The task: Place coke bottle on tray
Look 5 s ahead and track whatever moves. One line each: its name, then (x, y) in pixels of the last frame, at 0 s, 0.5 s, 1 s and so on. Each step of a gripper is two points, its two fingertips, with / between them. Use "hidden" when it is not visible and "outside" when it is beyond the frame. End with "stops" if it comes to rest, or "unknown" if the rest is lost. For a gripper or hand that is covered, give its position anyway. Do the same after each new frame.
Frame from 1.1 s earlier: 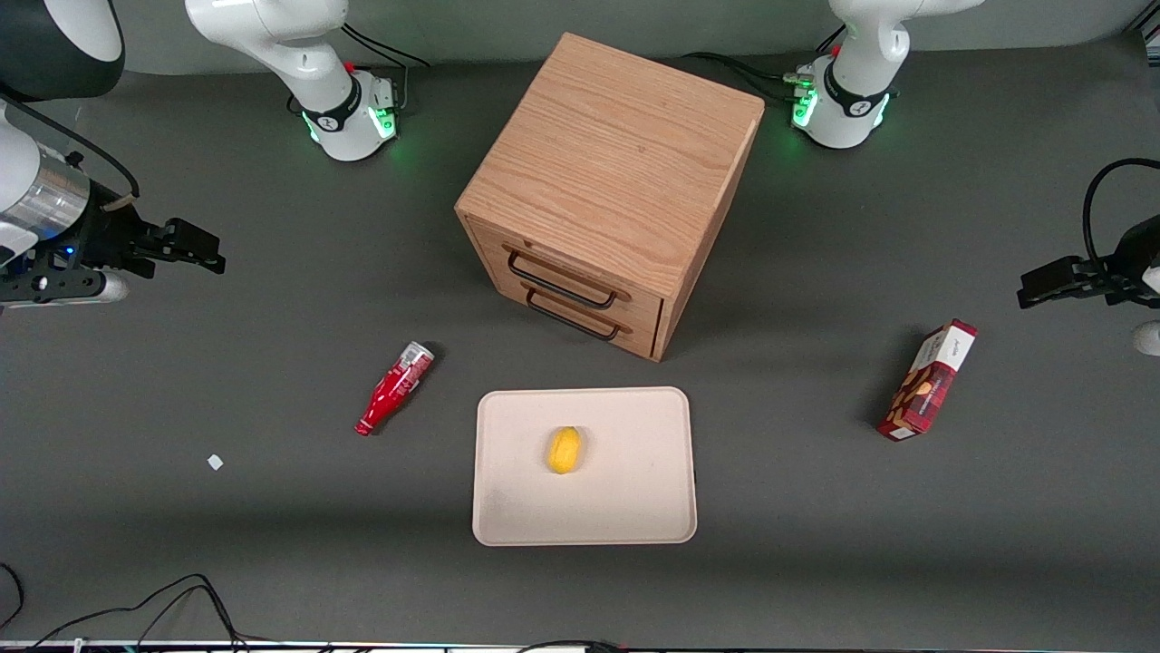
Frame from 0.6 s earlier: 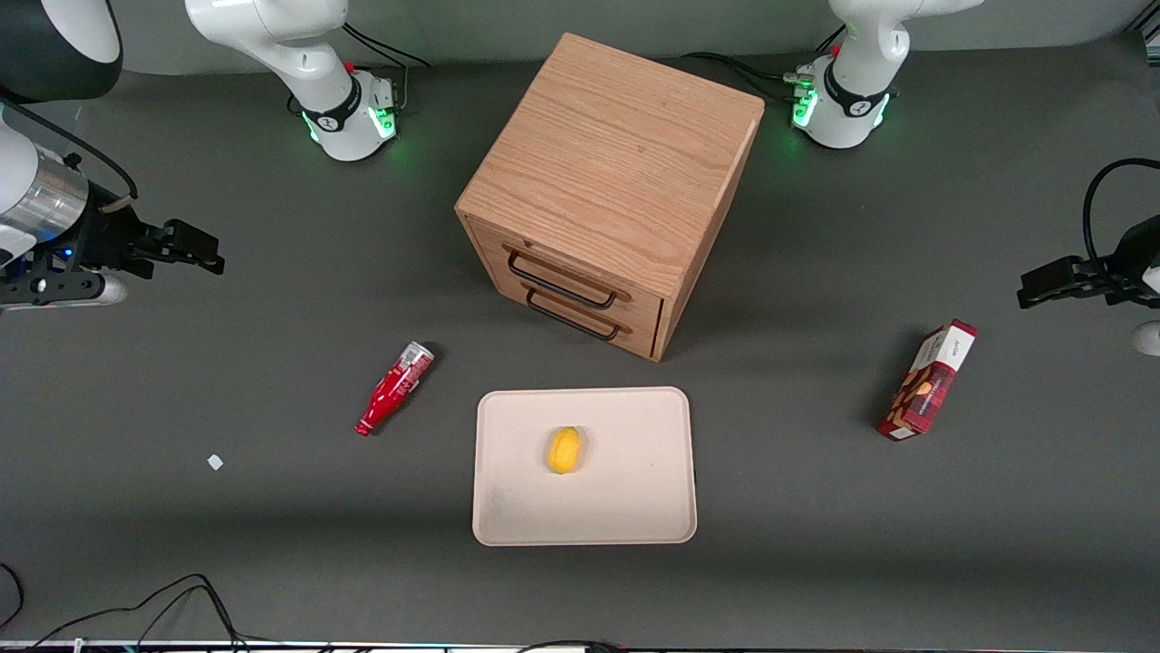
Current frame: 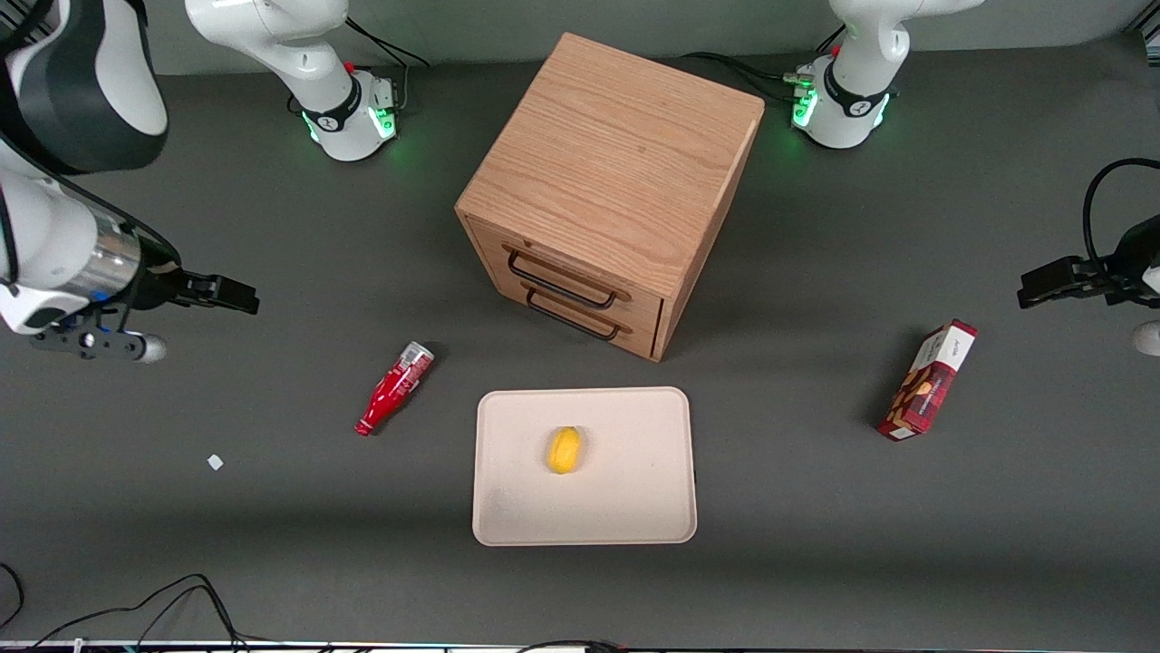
red coke bottle: (395, 386) (395, 386) (395, 386) (395, 386) (395, 386) (395, 386) (395, 386) (395, 387) (398, 389) (378, 382) (318, 347)
gripper: (195, 301)/(256, 308) (285, 351)/(336, 370) (350, 379)/(393, 404) (367, 373)/(407, 397) (376, 377)/(415, 400) (379, 383)/(417, 405) (379, 383)/(417, 406) (383, 386)/(415, 405) (389, 389)/(411, 403) (374, 388)/(397, 402) (303, 344)/(333, 356)

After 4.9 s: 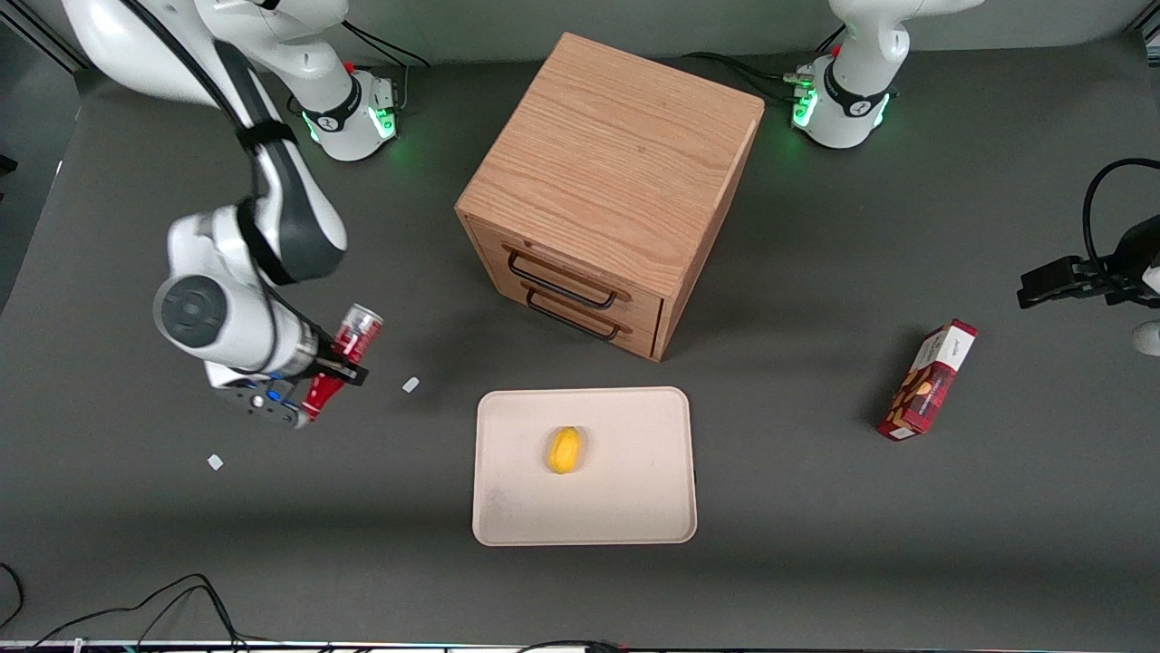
red coke bottle: (339, 361) (266, 312) (339, 361) (437, 413) (484, 444) (491, 453) stops
gripper: (329, 360)/(357, 373) (260, 315)/(293, 327) (333, 364)/(365, 374) (445, 436)/(475, 441) (472, 455)/(501, 455) (476, 462)/(504, 461) (471, 465)/(510, 463) (465, 465)/(514, 463) (465, 466)/(514, 464) (451, 455)/(503, 453) (379, 407)/(434, 407)

